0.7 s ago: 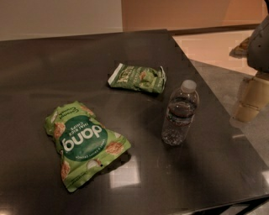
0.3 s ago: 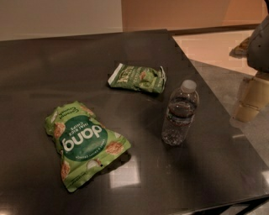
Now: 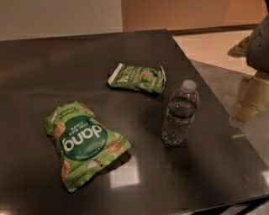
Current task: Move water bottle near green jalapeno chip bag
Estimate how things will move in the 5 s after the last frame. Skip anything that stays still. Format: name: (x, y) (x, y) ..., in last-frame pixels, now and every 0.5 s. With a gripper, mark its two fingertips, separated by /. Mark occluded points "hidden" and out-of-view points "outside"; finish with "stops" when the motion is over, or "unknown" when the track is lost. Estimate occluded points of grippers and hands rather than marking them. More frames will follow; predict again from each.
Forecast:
clear plastic water bottle: (180, 114) (180, 114) (180, 114) (180, 114) (180, 114) (179, 112) (176, 105) (165, 95) (156, 86) (151, 83) (150, 82)
robot gripper: (234, 123)/(229, 54) (223, 127)/(216, 57) (208, 134)/(199, 66) (193, 141)/(183, 76) (182, 133)/(175, 86) (173, 121)/(169, 93) (168, 110)/(164, 90) (157, 99)/(155, 79) (148, 88)/(148, 70) (143, 84)/(143, 68) (143, 86)/(143, 67)

